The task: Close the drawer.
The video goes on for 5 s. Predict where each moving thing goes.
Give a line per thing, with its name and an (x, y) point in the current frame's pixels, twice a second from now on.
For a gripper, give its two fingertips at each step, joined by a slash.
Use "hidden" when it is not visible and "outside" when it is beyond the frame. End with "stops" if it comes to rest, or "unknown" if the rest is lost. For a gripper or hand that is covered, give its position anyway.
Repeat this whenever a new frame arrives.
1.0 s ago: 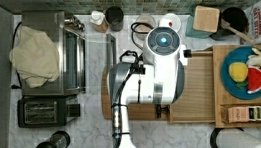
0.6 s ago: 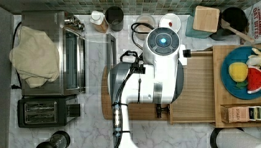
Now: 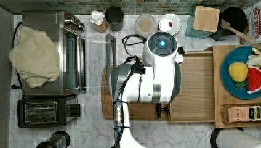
wooden drawer with black handle: (191, 87) (191, 87) (191, 87) (191, 87) (191, 87) (192, 87) (200, 87) (219, 87) (234, 87) stops
gripper: (153, 76)/(149, 75) (150, 77)/(147, 76) (144, 86)/(140, 85) (144, 88)/(141, 88) (146, 82)/(143, 82) (153, 81)/(150, 80) (166, 80)/(163, 80) (187, 80)/(183, 81) (201, 80)/(197, 80) stops

